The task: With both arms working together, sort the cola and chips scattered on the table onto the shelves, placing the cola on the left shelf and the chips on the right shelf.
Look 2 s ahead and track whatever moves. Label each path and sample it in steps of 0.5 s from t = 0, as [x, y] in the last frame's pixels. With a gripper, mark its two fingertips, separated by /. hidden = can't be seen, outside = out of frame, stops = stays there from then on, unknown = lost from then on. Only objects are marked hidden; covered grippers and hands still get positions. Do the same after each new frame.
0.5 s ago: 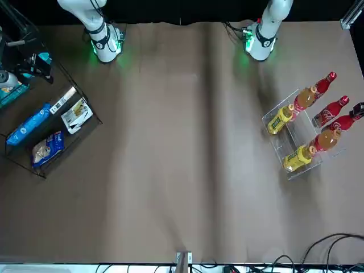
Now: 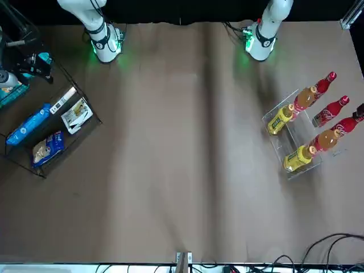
right gripper: [357, 119]/[354, 114] [355, 120]/[350, 116] [348, 121]/[335, 107] [314, 119]/[299, 101] [318, 102]/[295, 94]

